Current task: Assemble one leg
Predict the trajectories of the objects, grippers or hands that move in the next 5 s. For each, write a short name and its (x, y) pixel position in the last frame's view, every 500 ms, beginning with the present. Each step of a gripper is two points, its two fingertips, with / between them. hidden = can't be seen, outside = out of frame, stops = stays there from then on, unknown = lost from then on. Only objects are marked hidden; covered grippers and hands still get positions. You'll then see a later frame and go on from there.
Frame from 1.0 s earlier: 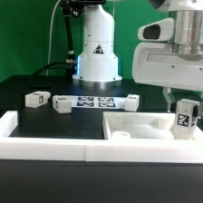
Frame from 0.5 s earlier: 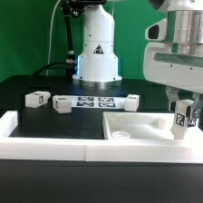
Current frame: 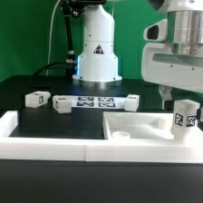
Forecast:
gripper: (172, 111)/(201, 119) (168, 113)/outside (173, 112)/outside (178, 113)/(197, 112) (177, 112)/(194, 113) (174, 112)/(191, 114) (176, 111)/(188, 115) (175, 110)/(191, 117) (169, 109)/(201, 116) (167, 111)/outside (172, 113)/outside

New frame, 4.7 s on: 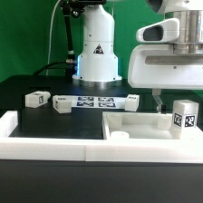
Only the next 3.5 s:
white table leg with tags: (184, 121) (185, 121) (185, 121) (185, 121) (185, 121) (179, 120) stops
gripper: (167, 114)/outside (175, 111)/outside (182, 110)/(197, 110) (181, 110)/(197, 110) (177, 110)/(195, 112) (172, 109)/(189, 112) (162, 108)/(197, 114) (162, 108)/(198, 114)

